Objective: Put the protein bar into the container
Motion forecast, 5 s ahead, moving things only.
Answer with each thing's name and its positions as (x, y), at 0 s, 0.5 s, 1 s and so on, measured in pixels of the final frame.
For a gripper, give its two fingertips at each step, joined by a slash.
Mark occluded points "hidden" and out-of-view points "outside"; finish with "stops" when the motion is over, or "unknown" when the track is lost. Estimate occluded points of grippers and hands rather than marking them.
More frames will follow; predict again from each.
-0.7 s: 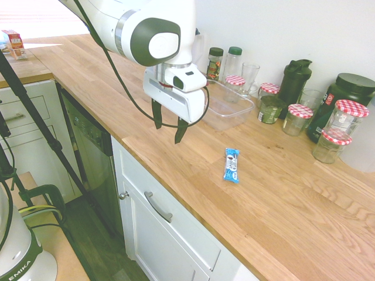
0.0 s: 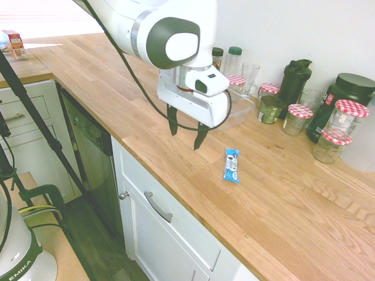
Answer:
gripper: (200, 148)/(178, 134) (233, 148)/(206, 137) (241, 160)/(213, 151) (245, 173)/(215, 165) (244, 175)/(215, 167) (244, 163)/(216, 158) (247, 160)/(220, 155) (249, 163)/(222, 158) (249, 164)/(222, 158) (246, 164)/(228, 161) (242, 163)/(234, 161)

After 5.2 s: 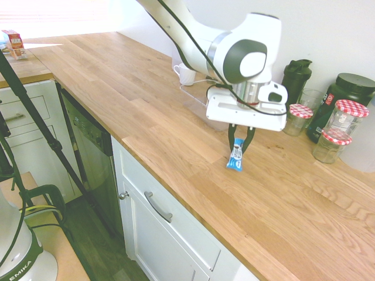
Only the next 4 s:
blue and white protein bar: (236, 155) (226, 107) (223, 96) (221, 89) (218, 88) (216, 95) (214, 101) (216, 102) (219, 101)
gripper: (241, 151)/(234, 149) (231, 101)/(225, 101) (227, 88)/(221, 87) (225, 83)/(219, 83) (222, 83)/(217, 82) (219, 94)/(213, 94) (218, 100)/(212, 100) (216, 99)/(211, 98) (223, 94)/(218, 94)

